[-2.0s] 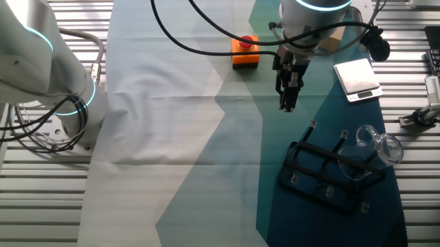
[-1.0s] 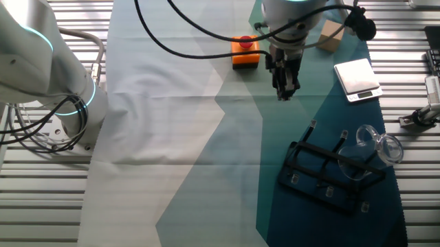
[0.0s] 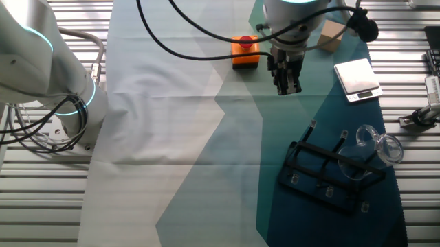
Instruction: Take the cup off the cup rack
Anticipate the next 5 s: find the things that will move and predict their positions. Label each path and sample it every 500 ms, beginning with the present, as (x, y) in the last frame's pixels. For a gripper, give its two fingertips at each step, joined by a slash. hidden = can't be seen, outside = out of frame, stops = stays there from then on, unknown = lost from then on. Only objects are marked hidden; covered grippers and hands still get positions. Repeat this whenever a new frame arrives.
gripper: (284, 92)/(284, 92) (304, 96)/(304, 96) (322, 97)/(322, 97) (330, 99)/(330, 99) (335, 104)/(335, 104) (335, 108)/(335, 108) stops

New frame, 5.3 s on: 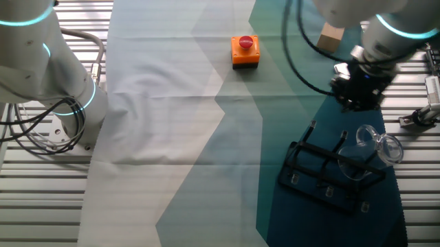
gripper: (342, 111)/(342, 111) (355, 108)/(355, 108) (360, 109)/(360, 109) (365, 110)/(365, 110) (369, 111)/(369, 111) (368, 111)/(368, 111) (369, 112)/(369, 112) (366, 113)/(372, 113) (365, 117)/(373, 117) (365, 118)/(372, 118) (363, 121)/(371, 121)

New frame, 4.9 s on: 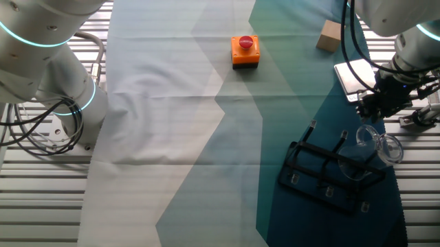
gripper: (364, 121)/(371, 121) (364, 123)/(371, 123) (364, 124)/(372, 124) (364, 124)/(373, 124) (361, 124)/(376, 124) (360, 126)/(375, 126) (360, 127)/(375, 127) (359, 128)/(374, 128) (357, 129)/(372, 129) (361, 130)/(369, 130) (362, 129)/(368, 129)

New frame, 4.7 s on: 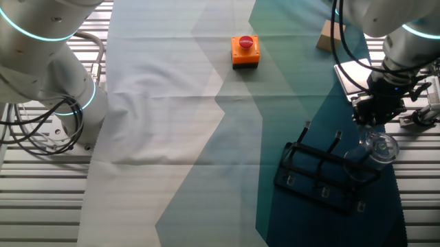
clear plastic cup: (371, 154) (372, 152) (370, 149) (371, 142) (372, 135) (373, 130) (373, 130) (373, 129) (375, 125) (379, 121) (381, 116)
gripper: (361, 130)/(367, 130) (363, 128)/(369, 128) (362, 124)/(368, 125) (365, 116)/(371, 117) (365, 109)/(371, 110) (364, 107)/(371, 107) (364, 106)/(370, 107) (365, 105)/(372, 105) (369, 100)/(375, 101) (369, 97)/(376, 98) (372, 93)/(379, 94)

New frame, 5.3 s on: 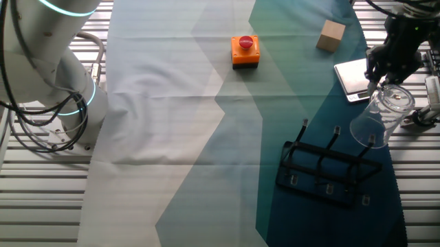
clear plastic cup: (382, 114) (383, 109) (383, 104) (379, 100) (373, 96) (361, 94) (341, 86) (329, 82) (319, 79) (314, 75) (312, 73)
gripper: (372, 92)/(378, 93) (374, 86)/(380, 87) (375, 82)/(381, 83) (372, 79)/(379, 80) (370, 73)/(377, 75) (362, 71)/(368, 74) (348, 65)/(354, 68) (337, 65)/(342, 68) (333, 61)/(338, 64) (331, 58)/(335, 62) (332, 57)/(335, 61)

